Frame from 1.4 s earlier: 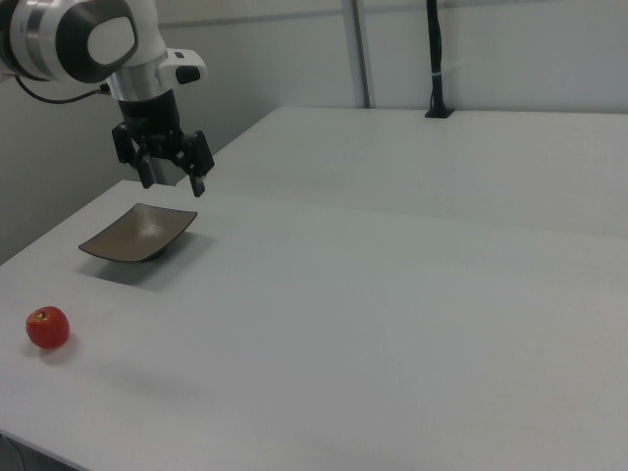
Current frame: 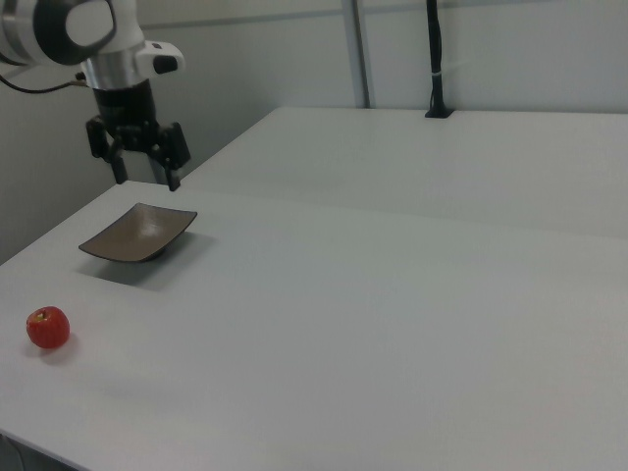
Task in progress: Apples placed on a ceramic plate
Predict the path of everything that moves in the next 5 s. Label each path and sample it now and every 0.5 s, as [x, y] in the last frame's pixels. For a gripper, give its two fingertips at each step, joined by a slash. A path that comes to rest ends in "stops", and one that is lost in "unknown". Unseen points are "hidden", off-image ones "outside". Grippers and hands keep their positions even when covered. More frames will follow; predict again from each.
red apple: [48, 328] [48, 328] [48, 328] [48, 328] [48, 328] [48, 328] [48, 328] [48, 323] [44, 293] [40, 263] [47, 233]
gripper: [175, 189]/[128, 183] [79, 182]/[32, 178] [22, 224]/outside [29, 269]/outside [46, 301]/[3, 305] [60, 314]/[17, 320] [68, 325]/[26, 334] [67, 335]/[29, 345] [62, 338]/[32, 346] [59, 305]/[29, 312] [56, 241]/[27, 245]

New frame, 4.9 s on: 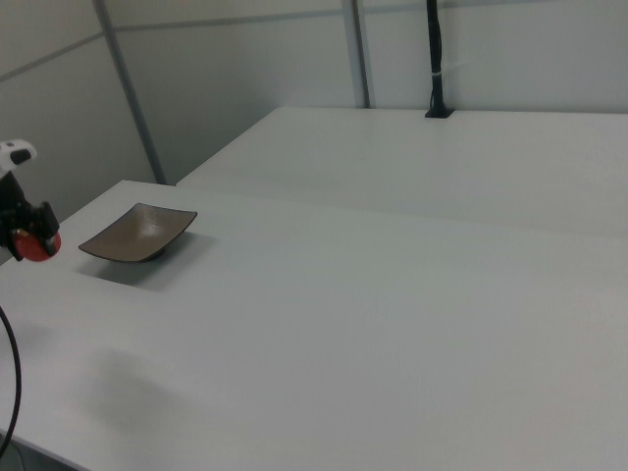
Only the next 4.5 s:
red apple: [37, 240] [74, 212] [105, 200] [126, 217] [134, 225] [138, 229] stops
gripper: [53, 255]/[23, 259] [86, 221]/[58, 222] [119, 211]/[92, 209] [142, 230]/[117, 228] [149, 247]/[125, 246] [151, 242]/[116, 244] [137, 203]/[102, 205] [131, 154]/[93, 154] [146, 153]/[109, 143] [173, 179]/[135, 168]

